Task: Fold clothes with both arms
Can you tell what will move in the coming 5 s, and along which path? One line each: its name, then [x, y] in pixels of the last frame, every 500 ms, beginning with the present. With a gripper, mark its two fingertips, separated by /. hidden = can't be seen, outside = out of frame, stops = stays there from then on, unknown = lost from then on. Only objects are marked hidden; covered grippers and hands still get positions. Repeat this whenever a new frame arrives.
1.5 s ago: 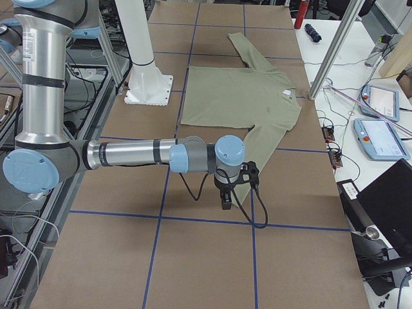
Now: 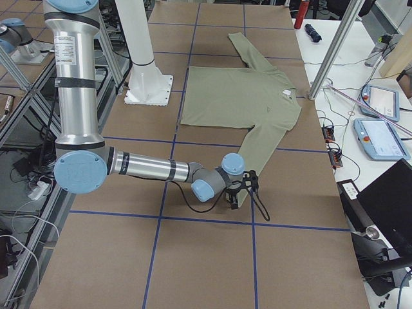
olive green long-sleeve shirt: [245, 104] [245, 104] [245, 104] [245, 103] [245, 102] [246, 101] [245, 97] [244, 95] stops
robot's right gripper: [231, 187]/[234, 205] [227, 189]/[230, 207] [228, 192]/[229, 204] [232, 194]/[232, 195] [243, 176]/[243, 177] [261, 137]/[262, 137] [266, 89]/[266, 89] [253, 55]/[254, 55] [244, 53]/[244, 53] [243, 51]/[243, 52] [240, 44]/[243, 52]

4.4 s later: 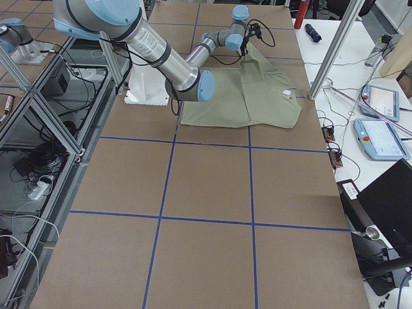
robot's left gripper: outside outside outside/[244, 0] [246, 2]/[243, 8] [237, 15]/[237, 20] [235, 26]/[236, 31] [236, 29]/[237, 34] [235, 30]/[236, 36] stops
robot's right gripper: [243, 54]/[243, 55] [240, 44]/[243, 50] [242, 46]/[247, 57] [254, 58]/[256, 70] [255, 85]/[258, 97] [253, 110]/[257, 124] [251, 117]/[255, 132] [251, 116]/[255, 131] stops

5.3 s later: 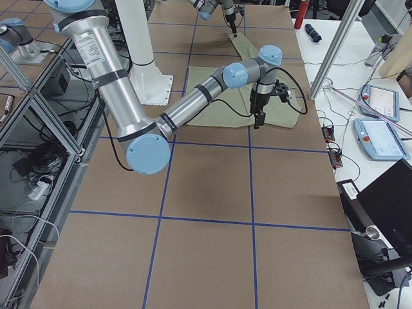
robot's left gripper: [233, 33]/[235, 37] [234, 35]/[235, 37] [235, 35]/[236, 36] [241, 36]/[242, 36] [254, 43]/[254, 44] [260, 64]/[260, 64] [246, 83]/[246, 83] [242, 92]/[242, 92] [230, 102]/[234, 105] [236, 96]/[240, 100] [239, 77]/[241, 82]
robot's right gripper: [252, 114]/[256, 128] [252, 114]/[256, 128] [251, 117]/[255, 131] [250, 122]/[254, 137] [247, 134]/[250, 150] [243, 142]/[246, 158] [243, 144]/[245, 160] [243, 144]/[245, 160] [243, 143]/[246, 159] [244, 140]/[247, 156] [242, 129]/[243, 145]

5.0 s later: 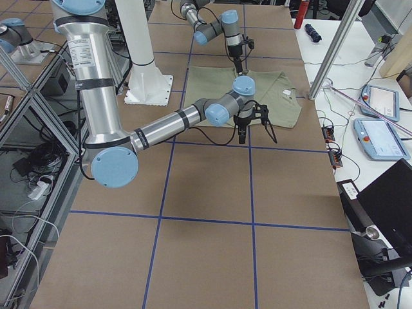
robot's left gripper: [239, 75]/[241, 80] [232, 54]/[231, 60] [224, 42]/[222, 48] [224, 40]/[222, 46] [224, 40]/[222, 46] [224, 39]/[221, 45] [224, 39]/[221, 45] [224, 40]/[221, 46] [216, 47]/[215, 53] [197, 59]/[197, 66] [192, 64]/[192, 71]
robot's right gripper: [242, 128]/[242, 144] [226, 114]/[225, 128] [202, 107]/[200, 120] [190, 113]/[187, 125] [187, 116]/[185, 128] [185, 118]/[183, 126] [184, 120]/[183, 125] [183, 121]/[183, 121] [184, 113]/[184, 114] [188, 111]/[188, 112] [189, 110]/[189, 110]

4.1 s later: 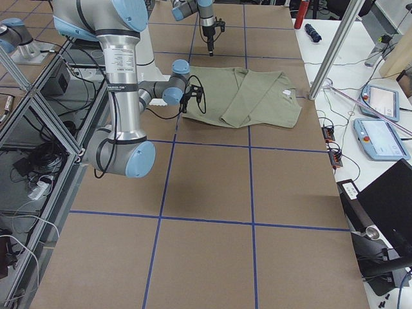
olive green long-sleeve shirt: [240, 97] [241, 97] [241, 97] [241, 97] [242, 97] [242, 97] [242, 97] [241, 96] [230, 93] [223, 91] [229, 91]
robot's left gripper: [213, 50]/[212, 56] [195, 60]/[195, 67] [192, 64]/[192, 71] [192, 65]/[193, 71] [192, 66]/[193, 71] [192, 67]/[192, 70] [192, 69]/[192, 69] [190, 62]/[190, 62] [182, 50]/[182, 50] [174, 45]/[174, 45] [195, 42]/[195, 42]
robot's right gripper: [185, 112]/[184, 113] [188, 111]/[188, 111] [189, 109]/[189, 110] [191, 109]/[191, 109] [191, 109]/[191, 109] [192, 108]/[192, 109] [192, 107]/[192, 108] [189, 103]/[189, 103] [176, 97]/[175, 98] [169, 92]/[169, 92] [197, 90]/[197, 90]

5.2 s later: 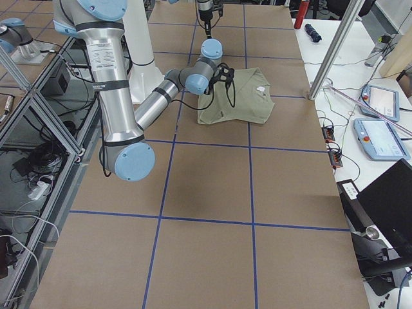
olive green long-sleeve shirt: [230, 91] [238, 89] [242, 89] [243, 91] [244, 92] [245, 94] stops
robot's left gripper: [207, 40]/[207, 40] [235, 42]/[235, 42] [252, 46]/[252, 46] [258, 54]/[258, 54] [258, 60]/[258, 61] [257, 62]/[257, 63] [258, 57]/[261, 62] [258, 53]/[261, 60] stops
robot's right gripper: [207, 91]/[207, 91] [239, 94]/[239, 95] [259, 101]/[259, 101] [265, 108]/[265, 109] [267, 110]/[267, 110] [268, 109]/[267, 111] [267, 104]/[264, 116] [242, 104]/[238, 117] [226, 113]/[222, 125] [223, 115]/[220, 125] [220, 118]/[220, 119]

